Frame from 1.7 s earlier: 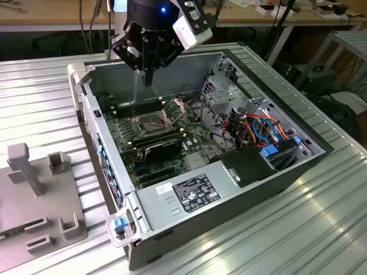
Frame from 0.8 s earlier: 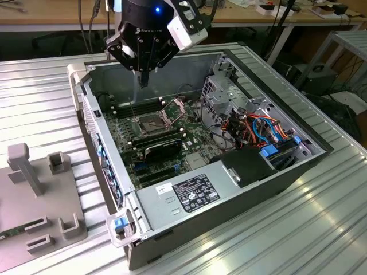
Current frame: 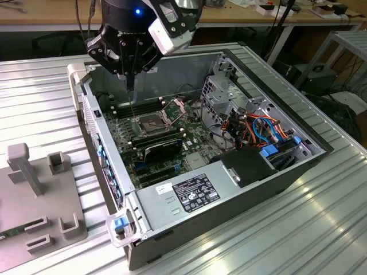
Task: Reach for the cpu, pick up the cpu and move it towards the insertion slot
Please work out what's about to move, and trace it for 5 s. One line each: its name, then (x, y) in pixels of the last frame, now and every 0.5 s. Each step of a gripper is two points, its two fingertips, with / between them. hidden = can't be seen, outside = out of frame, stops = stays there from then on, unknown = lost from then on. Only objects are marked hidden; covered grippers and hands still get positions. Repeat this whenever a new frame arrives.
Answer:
black robot gripper: (128, 92)/(132, 91) (118, 93)/(123, 92) (109, 95)/(113, 94) (99, 97)/(103, 95) (94, 98)/(98, 96) (90, 99)/(94, 97) (86, 100)/(90, 98) (82, 101)/(86, 99) (77, 102)/(82, 101) (72, 103)/(77, 102) (68, 104)/(73, 103)

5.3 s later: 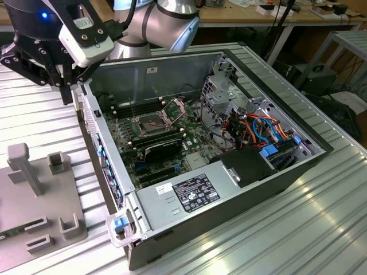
black robot gripper: (66, 105)/(71, 103) (57, 107)/(62, 105) (47, 109)/(53, 107) (36, 111)/(42, 109) (26, 113)/(31, 111) outside outside outside outside outside outside

